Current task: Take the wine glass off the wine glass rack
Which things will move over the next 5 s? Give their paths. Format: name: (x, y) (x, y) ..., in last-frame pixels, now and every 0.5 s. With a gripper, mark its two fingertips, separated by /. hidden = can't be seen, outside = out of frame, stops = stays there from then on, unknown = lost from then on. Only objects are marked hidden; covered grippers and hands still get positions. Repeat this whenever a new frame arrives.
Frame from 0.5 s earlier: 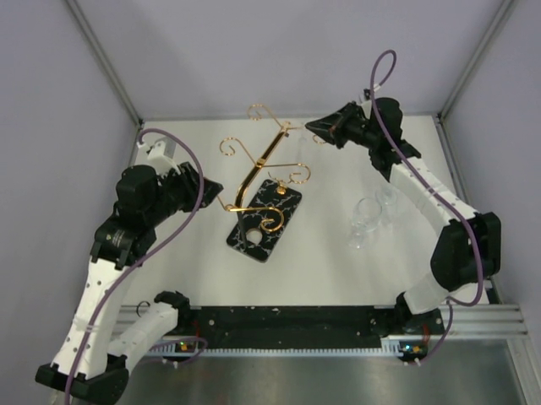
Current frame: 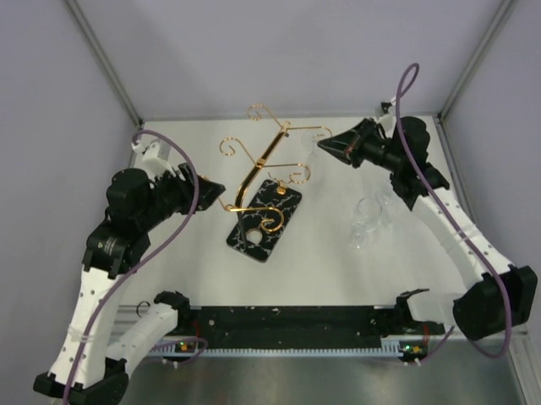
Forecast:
clear ribbed wine glass: (309, 151) (318, 145) (326, 139) (343, 147) (311, 141) (297, 147) (286, 154) (280, 162) (279, 160) (284, 165) (284, 157)
robot's left gripper: (212, 188)/(223, 186) (232, 176)/(241, 174) (245, 163)/(247, 162) (247, 154)/(239, 156) (263, 150)/(250, 150) (260, 151)/(249, 152) (251, 154)/(245, 156) (245, 158)/(242, 159) (242, 156)/(242, 156) (249, 159)/(249, 159) (248, 152)/(248, 152)
robot's right gripper: (319, 143)/(319, 143) (340, 139)/(340, 139) (359, 139)/(359, 139) (397, 156)/(396, 156) (359, 142)/(358, 142) (346, 144)/(345, 144) (343, 149)/(343, 149) (344, 161)/(340, 161) (343, 167)/(335, 169) (343, 176)/(339, 178) (342, 196)/(343, 200)

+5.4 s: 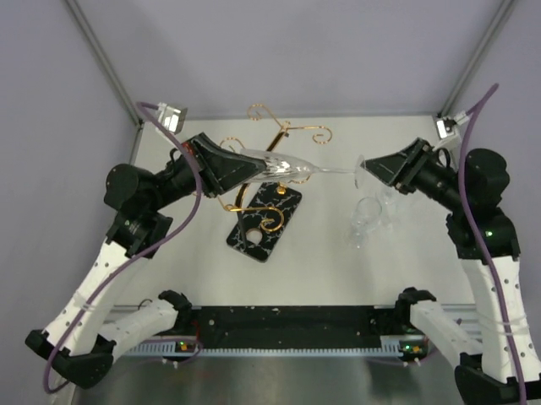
clear ribbed wine glass: (294, 168) (325, 203) (350, 231) hidden hidden hidden hidden hidden hidden hidden (347, 246)
robot's left gripper: (265, 162)/(265, 162) (309, 196)/(309, 196) (348, 220)/(348, 220) (347, 233)/(347, 233) (350, 241)/(350, 241) (349, 245)/(352, 247) (350, 247)/(355, 250) (354, 242)/(360, 247) (350, 237)/(360, 244) (348, 229)/(360, 237) (299, 189)/(327, 206)
robot's right gripper: (364, 162)/(371, 165) (400, 147)/(413, 153) (401, 147)/(415, 154) (399, 152)/(413, 158) (398, 153)/(413, 160) (398, 153)/(413, 160) (397, 153)/(413, 160) (395, 152)/(413, 160) (395, 152)/(413, 161) (391, 152)/(412, 161) (376, 148)/(402, 158)

